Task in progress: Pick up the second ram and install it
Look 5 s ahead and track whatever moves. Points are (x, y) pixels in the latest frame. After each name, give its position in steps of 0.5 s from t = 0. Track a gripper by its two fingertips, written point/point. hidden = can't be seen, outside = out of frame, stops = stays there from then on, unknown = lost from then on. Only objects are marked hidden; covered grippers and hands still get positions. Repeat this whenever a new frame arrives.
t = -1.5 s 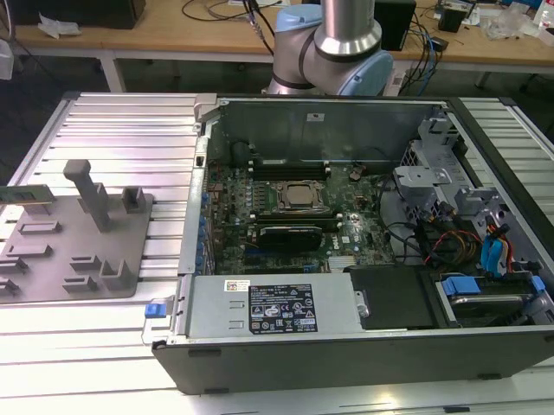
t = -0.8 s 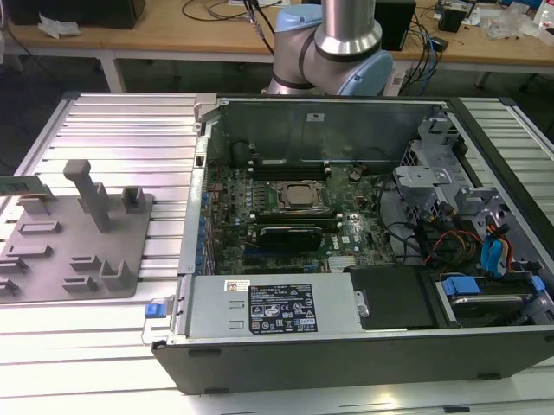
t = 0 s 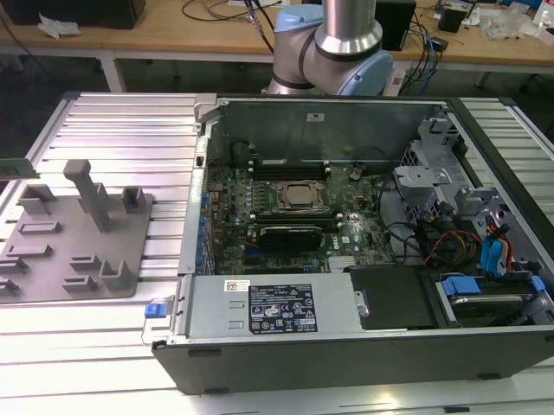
green RAM stick: (14, 169) (14, 169) (14, 169) (16, 167) (17, 163) (19, 163) (23, 163) (29, 163) (40, 163) (55, 163) (69, 163)
gripper: outside outside outside outside outside outside outside (3, 179)/(3, 179) (29, 179)/(29, 179) (47, 178)/(47, 178) (65, 178)/(65, 178)

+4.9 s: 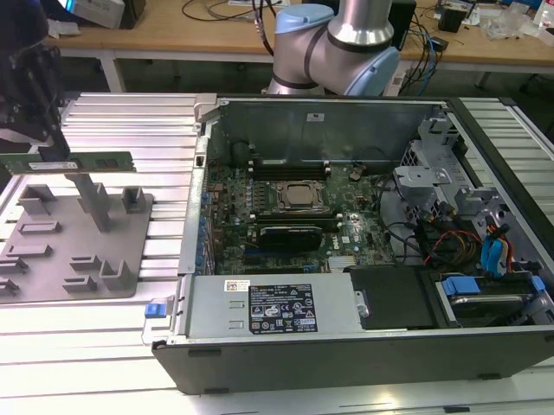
green RAM stick: (67, 163) (76, 163) (85, 163) (95, 163) (106, 163) (121, 163) (136, 163) (154, 162) (174, 162) (194, 162) (208, 162)
gripper: (61, 178)/(61, 178) (79, 178)/(79, 178) (88, 178)/(88, 178) (94, 177)/(94, 177) (96, 177)/(96, 177) (117, 177)/(117, 177) (133, 177)/(133, 177) (146, 176)/(146, 176) (166, 176)/(166, 176) (186, 175)/(186, 175) (199, 175)/(199, 175)

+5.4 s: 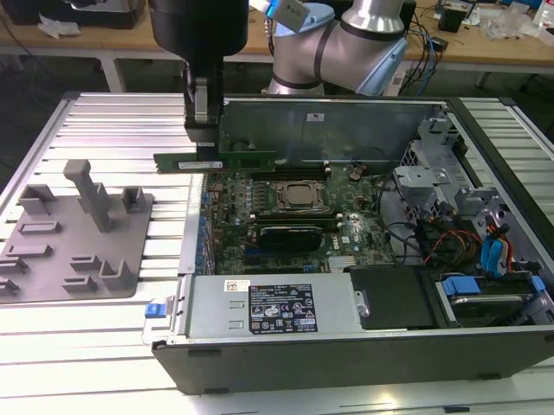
green RAM stick: (216, 162) (231, 162) (245, 162) (256, 162) (274, 162) (290, 163) (296, 169) (303, 175) (310, 181) stops
gripper: (208, 175)/(208, 175) (225, 175)/(225, 175) (235, 174)/(235, 174) (247, 174)/(247, 174) (259, 174)/(259, 174) (284, 173)/(284, 173) (302, 178)/(302, 178) (303, 182)/(303, 182) (302, 191)/(302, 191) stops

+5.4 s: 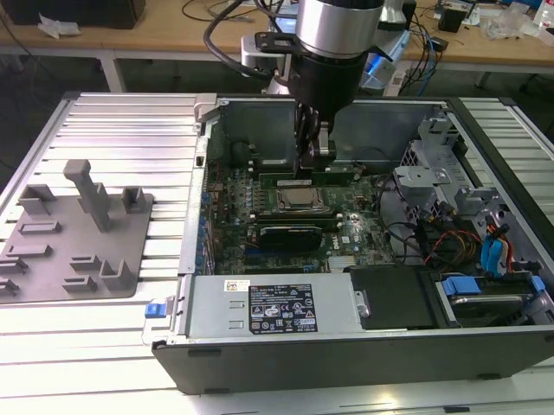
green RAM stick: (306, 180) (305, 183) (304, 185) (303, 185) (303, 185) (303, 185) (302, 190) (302, 194) (301, 195) (301, 198) (301, 200)
gripper: (298, 189)/(298, 189) (297, 191)/(297, 191) (295, 193)/(295, 193) (295, 193)/(295, 193) (295, 193)/(295, 193) (295, 193)/(295, 193) (295, 195)/(295, 195) (294, 201)/(294, 201) (294, 202)/(294, 202) stops

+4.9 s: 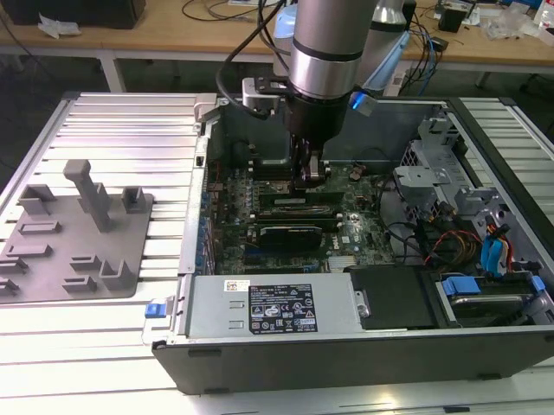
green RAM stick: (301, 200) (301, 201) (300, 204) (299, 206) (299, 208) stops
gripper: (293, 206)/(293, 206) (293, 208)/(293, 208) (293, 211)/(293, 211) (292, 212)/(292, 212) (291, 215)/(291, 215) stops

